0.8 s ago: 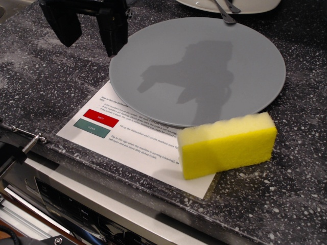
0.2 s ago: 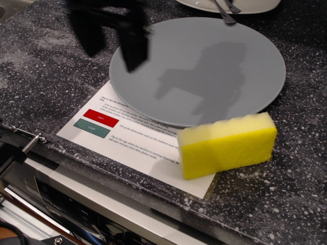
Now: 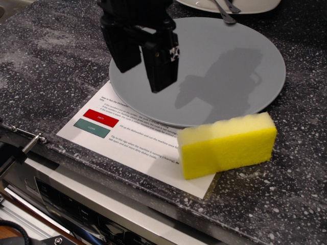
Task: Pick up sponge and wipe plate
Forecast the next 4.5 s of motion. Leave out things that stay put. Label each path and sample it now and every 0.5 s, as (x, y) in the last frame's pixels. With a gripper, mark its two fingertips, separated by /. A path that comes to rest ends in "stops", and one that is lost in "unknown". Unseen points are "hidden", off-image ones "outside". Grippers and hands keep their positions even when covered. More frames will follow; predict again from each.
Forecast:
yellow sponge: (226, 145) (226, 145) (226, 145) (225, 145) (226, 139) (229, 106) (227, 84) (213, 77) (197, 56) (181, 47)
black robot gripper: (131, 68)/(158, 90) (162, 89)/(187, 113) (181, 108)/(205, 133) (185, 126)/(205, 149) (194, 136)/(207, 151) (204, 105)/(213, 113) (204, 78)/(212, 86) (192, 70)/(200, 76) (180, 49)/(188, 55) (165, 40)/(173, 46)

